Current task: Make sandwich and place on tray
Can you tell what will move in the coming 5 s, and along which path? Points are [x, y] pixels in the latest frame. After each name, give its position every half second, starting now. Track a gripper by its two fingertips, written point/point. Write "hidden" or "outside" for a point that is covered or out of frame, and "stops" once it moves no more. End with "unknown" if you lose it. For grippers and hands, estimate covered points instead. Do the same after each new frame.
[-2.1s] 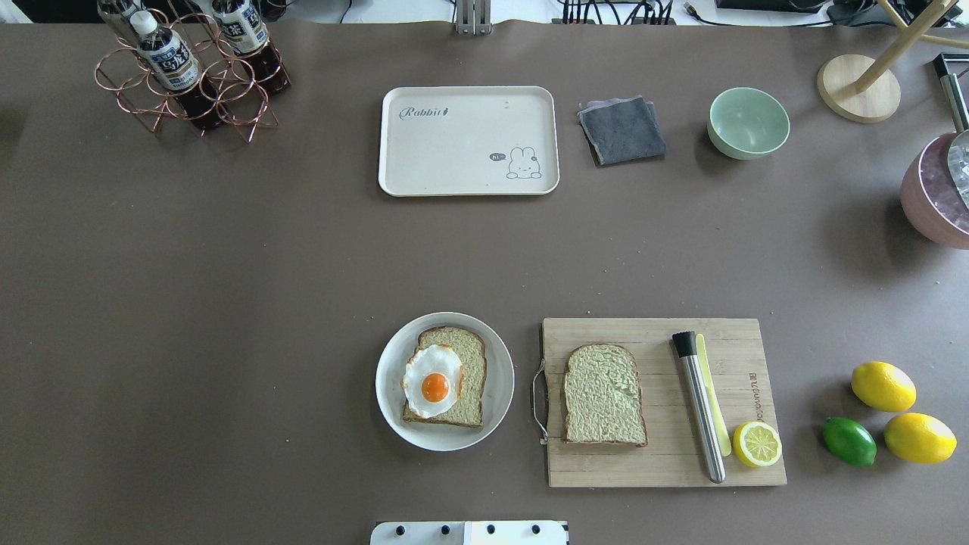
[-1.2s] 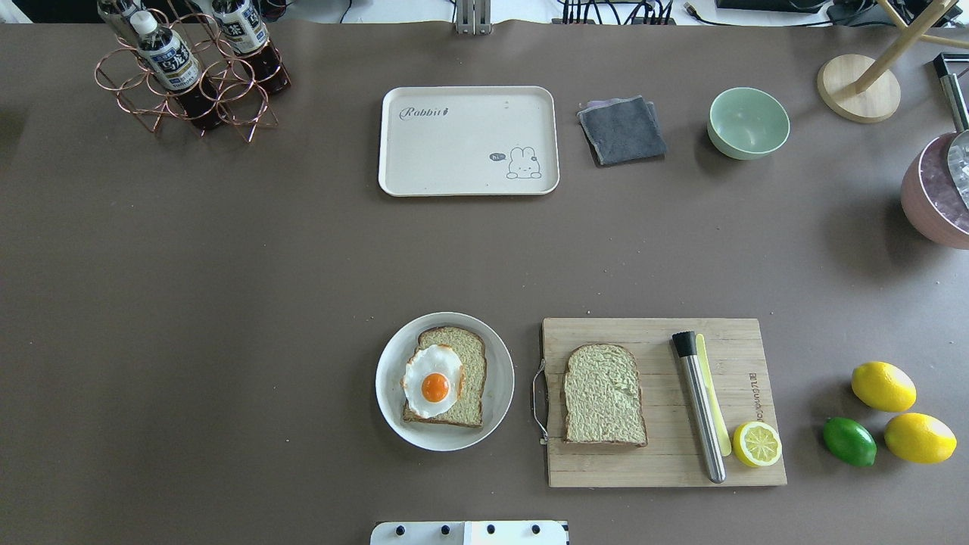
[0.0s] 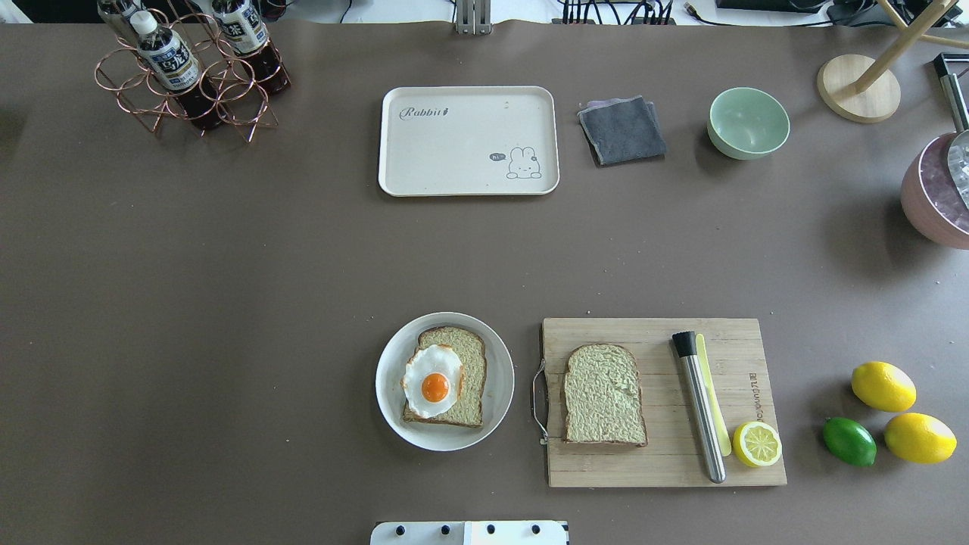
robot's left gripper: outside outside outside outside outside outside outside outside outside/[26, 149] [141, 173]/[194, 165] [232, 205]/[285, 195]
robot's right gripper: outside outside outside outside outside outside outside outside [899, 158]/[951, 155] [803, 175]/[850, 182] [702, 237]/[750, 246]

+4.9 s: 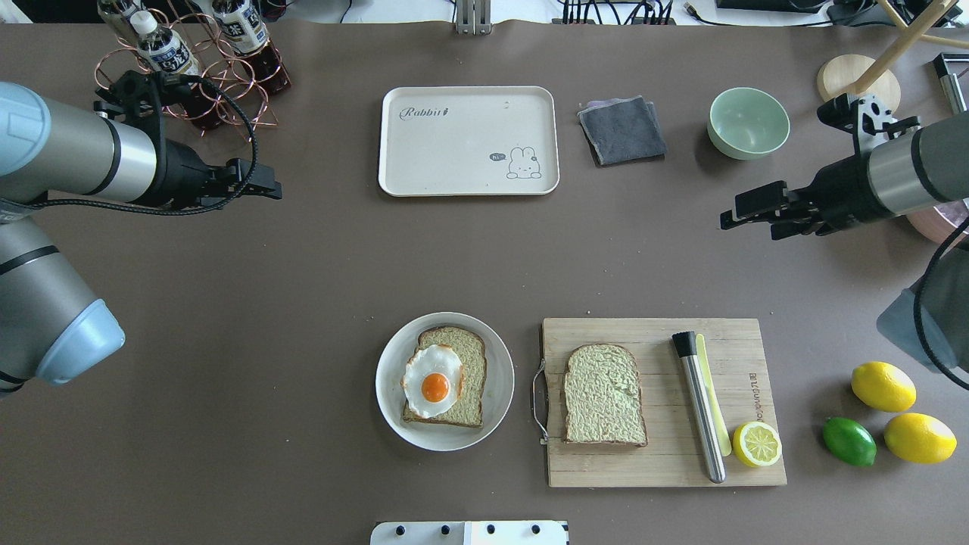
plain bread slice: [604, 395] [604, 395] [604, 395] [604, 395] [604, 395] [605, 395] [606, 393] [599, 380] [557, 363] [492, 350] [448, 355]
robot's left gripper: [224, 202]/[278, 192] [247, 210]/[300, 200] [249, 210]/[302, 200] [249, 212]/[303, 202] [248, 212]/[302, 202] [248, 211]/[302, 201] [249, 211]/[302, 201] [250, 211]/[304, 201] [251, 212]/[305, 202] [253, 218]/[306, 208] [254, 220]/[307, 210]
robot's right gripper: [721, 224]/[767, 233] [652, 288]/[700, 295] [624, 341]/[673, 343] [628, 361]/[672, 361] [622, 381]/[665, 378] [615, 393]/[655, 391] [626, 393]/[640, 392] [630, 380]/[634, 380] [595, 361]/[597, 361] [519, 350]/[522, 350] [474, 355]/[477, 355]

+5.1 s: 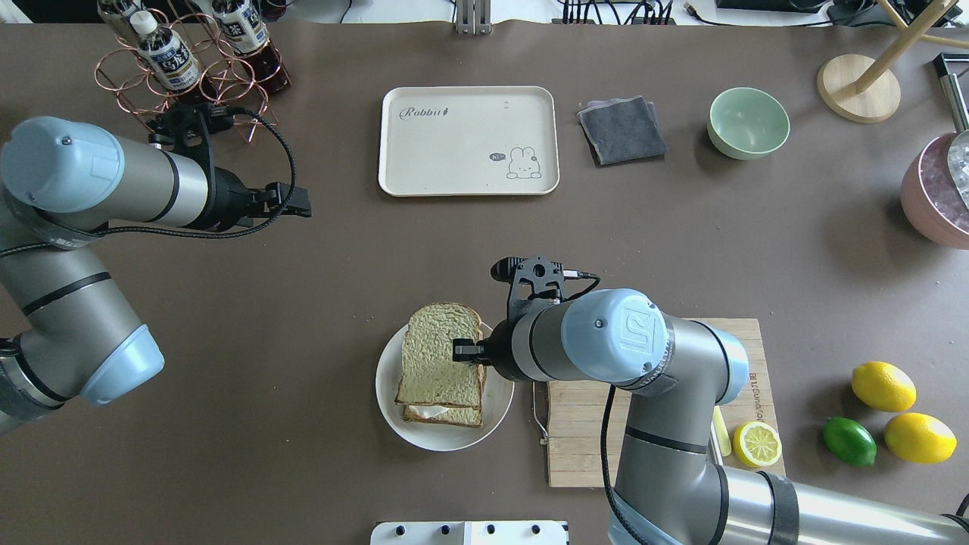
plain bread slice: [442, 356] [442, 362] [441, 365] [441, 365] [441, 365] [441, 365] [441, 365] [441, 365] [444, 357] [446, 338] [454, 256]
round white plate: [445, 381] [445, 381] [445, 381] [445, 381] [445, 381] [445, 381] [445, 381] [445, 381] [448, 373] [451, 356] [458, 273]
bread slice: [447, 377] [447, 377] [447, 377] [447, 377] [447, 377] [447, 377] [447, 377] [447, 377] [450, 369] [452, 353] [461, 272]
fried egg: [433, 380] [433, 380] [433, 380] [433, 380] [433, 380] [433, 380] [433, 380] [433, 380] [438, 374] [440, 357] [450, 276]
robot's left gripper: [255, 220]/[308, 210] [257, 219]/[309, 210] [259, 218]/[311, 208] [288, 241]/[339, 231] [330, 289]/[374, 283] [366, 351]/[402, 349] [372, 364]/[397, 363] [379, 368]/[393, 368] [387, 368]/[389, 368] [388, 356]/[390, 356] [372, 271]/[374, 271]
robot's right gripper: [473, 356]/[476, 356] [473, 361]/[477, 361] [449, 359]/[485, 361] [467, 306]/[524, 315] [521, 236]/[577, 253] [545, 203]/[600, 224] stops

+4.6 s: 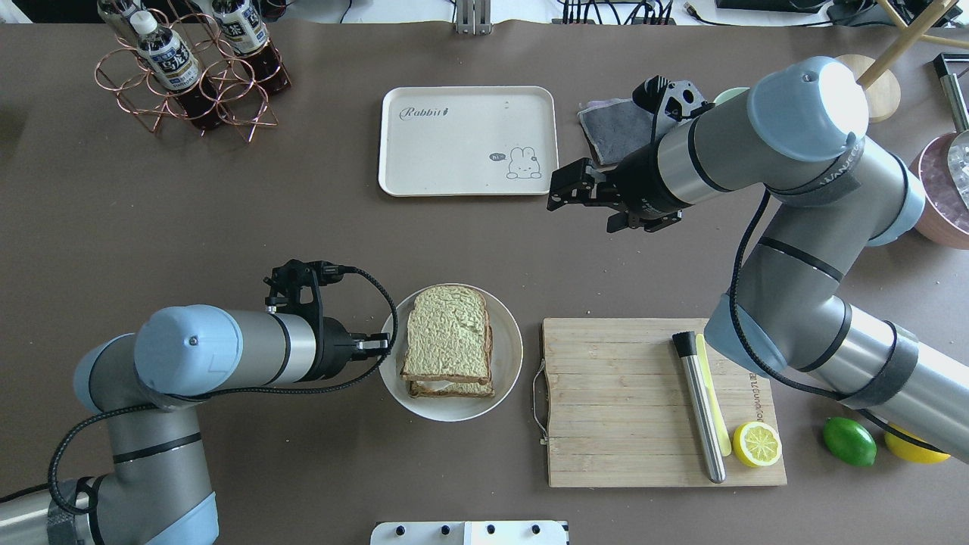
plain bread slice: [447, 335] [457, 236] [466, 137] [469, 108] stops
round white plate: [451, 353] [460, 253] [469, 152] [472, 120] [469, 124] stops
bread slice: [453, 350] [463, 252] [472, 155] [473, 125] [471, 128] stops
fried egg: [441, 354] [452, 256] [463, 158] [466, 128] stops
robot's left gripper: [386, 346]/[387, 346] [376, 248]/[378, 247] [413, 173]/[414, 172] [418, 145]/[420, 144] [415, 151]/[421, 146] [387, 149]/[423, 124] [310, 129]/[353, 101] [214, 148]/[266, 126] [55, 164]/[117, 156] outside outside
robot's right gripper: [551, 205]/[605, 225] [549, 206]/[604, 226] [551, 205]/[605, 225] [553, 202]/[607, 222] [552, 202]/[607, 222] [555, 197]/[609, 217] [565, 186]/[620, 207] [644, 159]/[703, 177] [824, 161]/[894, 158] outside outside

